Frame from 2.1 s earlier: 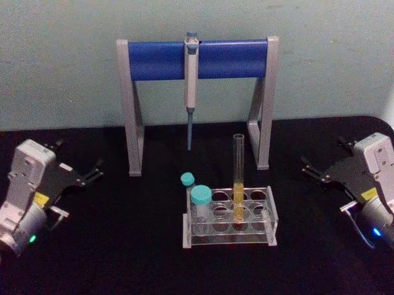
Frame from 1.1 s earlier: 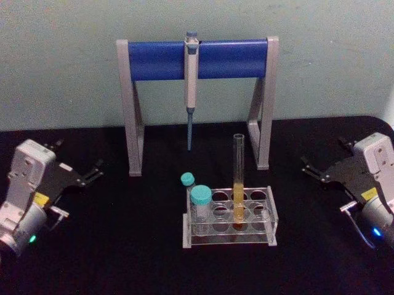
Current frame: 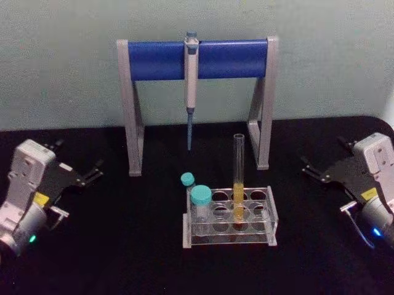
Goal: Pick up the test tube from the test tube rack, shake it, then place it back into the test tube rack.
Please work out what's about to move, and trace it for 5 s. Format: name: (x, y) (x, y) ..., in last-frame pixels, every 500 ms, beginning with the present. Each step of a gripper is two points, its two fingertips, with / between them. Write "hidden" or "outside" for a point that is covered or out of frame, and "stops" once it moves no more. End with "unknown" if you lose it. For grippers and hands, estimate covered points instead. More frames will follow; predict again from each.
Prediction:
robot's right gripper: (306, 158)/(341, 138) (306, 158)/(341, 138) (305, 158)/(340, 138) (281, 164)/(314, 143) (256, 180)/(283, 158) (235, 179)/(261, 158) (222, 174)/(247, 154) (220, 172)/(245, 152) (224, 169)/(241, 154) (230, 164)/(237, 159) (230, 164)/(236, 159)

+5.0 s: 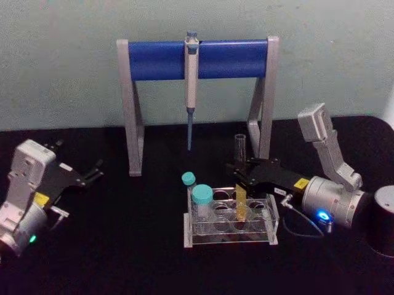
glass test tube with yellow liquid: (241, 181) (240, 173) (244, 141) (240, 132) (247, 149) (245, 152) (241, 135) (248, 129) (241, 132) (235, 135) (246, 127)
robot's right gripper: (230, 164)/(236, 159) (230, 159)/(236, 153) (234, 126)/(241, 119) (230, 118)/(237, 112) (253, 126)/(260, 120) (229, 144)/(235, 137) (233, 116)/(240, 111) (248, 116)/(255, 111) (238, 147)/(244, 140) (222, 125)/(229, 120) (236, 111)/(243, 106)

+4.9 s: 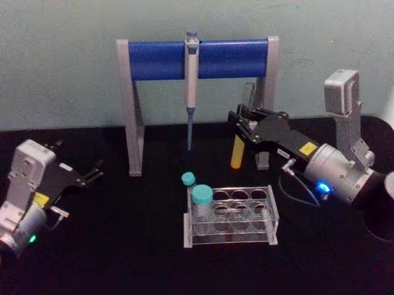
glass test tube with yellow liquid: (243, 126) (255, 130) (258, 148) (233, 139) (240, 126) (241, 125) (241, 126) (240, 128) (242, 148) (243, 154) (243, 161)
robot's right gripper: (234, 112)/(241, 106) (242, 113)/(249, 108) (248, 135)/(255, 129) (221, 126)/(228, 120) (232, 110)/(239, 105) (234, 111)/(241, 106) (233, 111)/(240, 106) (231, 114)/(238, 109) (232, 134)/(239, 128) (234, 139)/(241, 133) (233, 145)/(240, 139)

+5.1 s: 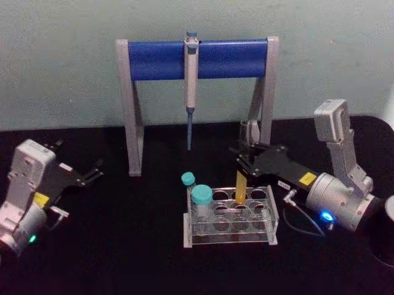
glass test tube with yellow liquid: (243, 163) (242, 173) (241, 182) (240, 183) stops
robot's right gripper: (233, 149)/(240, 143) (233, 158)/(239, 153) (231, 166)/(237, 160) (230, 168)/(236, 163) (230, 169)/(236, 163) (224, 172)/(240, 159) (219, 177)/(245, 155) (224, 175)/(251, 152) (267, 171)/(300, 151) (287, 174)/(324, 158) (284, 182)/(319, 168)

